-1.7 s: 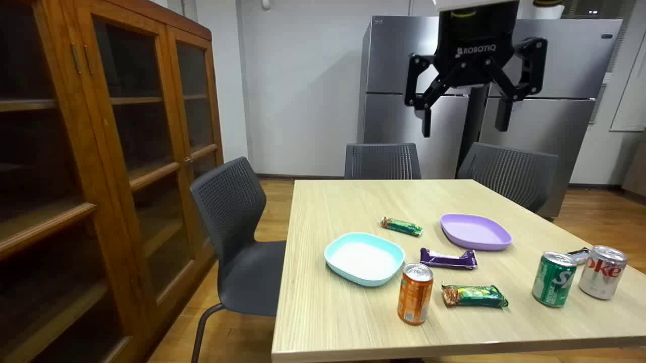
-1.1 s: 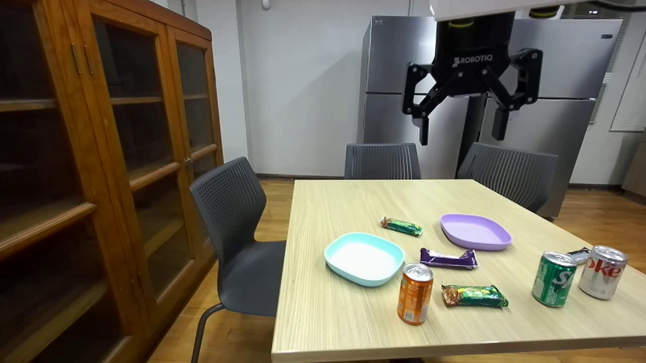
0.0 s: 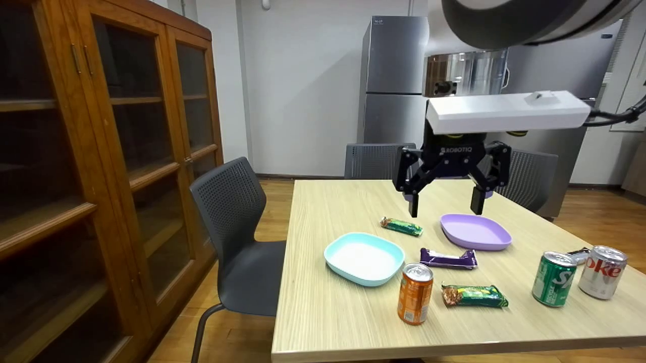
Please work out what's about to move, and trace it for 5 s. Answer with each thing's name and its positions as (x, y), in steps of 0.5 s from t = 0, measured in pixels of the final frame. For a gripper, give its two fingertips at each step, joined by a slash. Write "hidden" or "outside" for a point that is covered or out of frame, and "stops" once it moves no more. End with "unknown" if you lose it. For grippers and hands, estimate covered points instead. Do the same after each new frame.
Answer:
orange soda can: (415, 294) (415, 294) (415, 294) (415, 294) (415, 294) (415, 293) (415, 290) (415, 288) (414, 265) (422, 227) (457, 205)
gripper: (471, 209)/(415, 214) (472, 232)/(418, 236) (474, 253)/(422, 261) (468, 274)/(417, 281) (452, 281)/(404, 288) (444, 282)/(399, 288) (438, 281)/(394, 287) (429, 281)/(400, 285) (426, 257)/(398, 260) (436, 219)/(407, 219) (476, 200)/(447, 197)

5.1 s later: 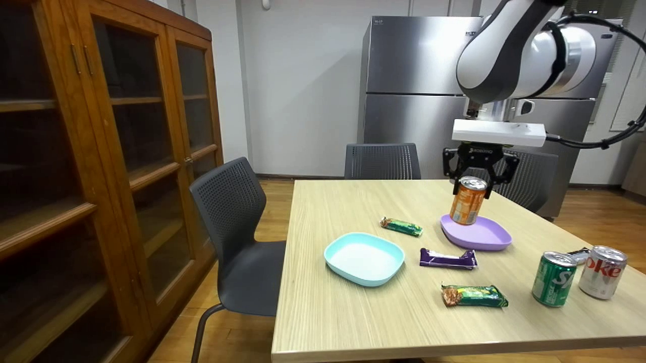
orange soda can: (467, 201) (483, 197) (483, 198) (476, 204) (467, 209) (463, 212) stops
gripper: (484, 197)/(456, 193) (500, 193)/(473, 189) (500, 192)/(475, 189) (489, 202)/(466, 199) (480, 206)/(459, 203) (474, 208)/(454, 204) (473, 211)/(451, 208) (480, 192)/(450, 187) (489, 172)/(457, 168) (505, 170)/(468, 168) (534, 176)/(491, 176)

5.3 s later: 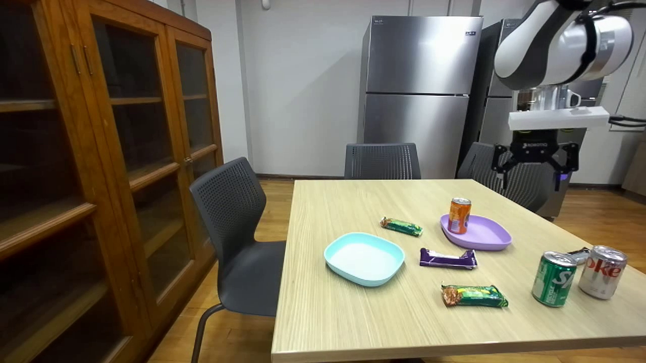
green Sprite can: (554, 279) (554, 279) (554, 279) (554, 279) (554, 279) (554, 279) (554, 279) (554, 279) (557, 273) (554, 247) (539, 227)
gripper: (553, 190)/(507, 190) (604, 239)/(549, 236) (635, 261)/(574, 257) (635, 263)/(574, 259) (616, 273)/(559, 269) (604, 273)/(550, 268) (589, 272)/(538, 266) (575, 272)/(536, 267) (574, 269)/(542, 265) (572, 241)/(541, 238) (559, 209)/(531, 207)

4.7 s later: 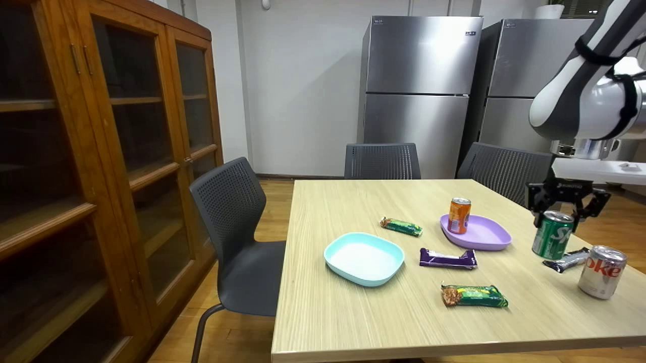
green Sprite can: (552, 236) (533, 223) (514, 209) (498, 203) (491, 209) (486, 214) stops
gripper: (569, 230)/(539, 227) (549, 201)/(523, 199) (524, 191)/(501, 189) (509, 200)/(488, 197) (500, 206)/(480, 203) (499, 208)/(476, 205) (508, 194)/(477, 190) (530, 173)/(498, 170) (570, 170)/(533, 167) (607, 187)/(565, 185) (639, 225)/(590, 222)

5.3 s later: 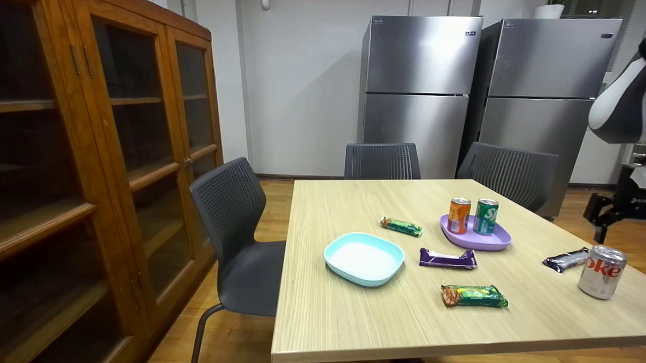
silver Diet Coke can: (602, 272) (602, 272) (602, 272) (602, 272) (602, 272) (602, 272) (604, 273) (609, 264) (598, 239) (564, 221) (528, 216)
gripper: outside/(601, 243) outside/(609, 256) outside/(606, 256) (638, 257)/(589, 253) (626, 257)/(580, 254) (627, 259)/(581, 256) (625, 264)/(586, 261) (631, 261)/(600, 260) (620, 226)/(591, 227) (578, 211)/(552, 213) (539, 206)/(517, 209)

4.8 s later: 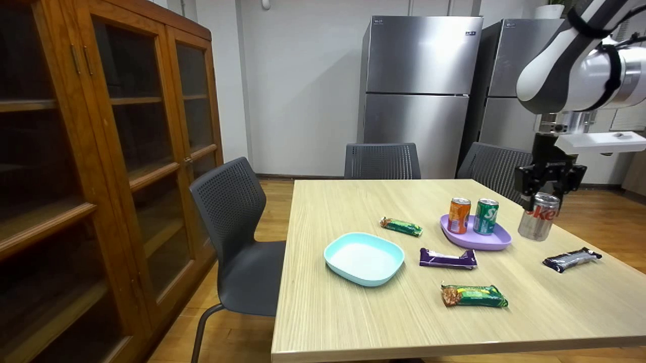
silver Diet Coke can: (539, 217) (512, 214) (506, 212) (502, 211) (498, 211) (492, 218) (487, 221) (482, 224) stops
gripper: (553, 208)/(529, 210) (524, 205)/(503, 208) (513, 203)/(494, 206) (511, 202)/(492, 205) (511, 202)/(491, 204) (502, 212)/(483, 215) (490, 219)/(471, 222) (494, 218)/(469, 221) (504, 206)/(476, 209) (539, 193)/(506, 196) (580, 205)/(542, 206)

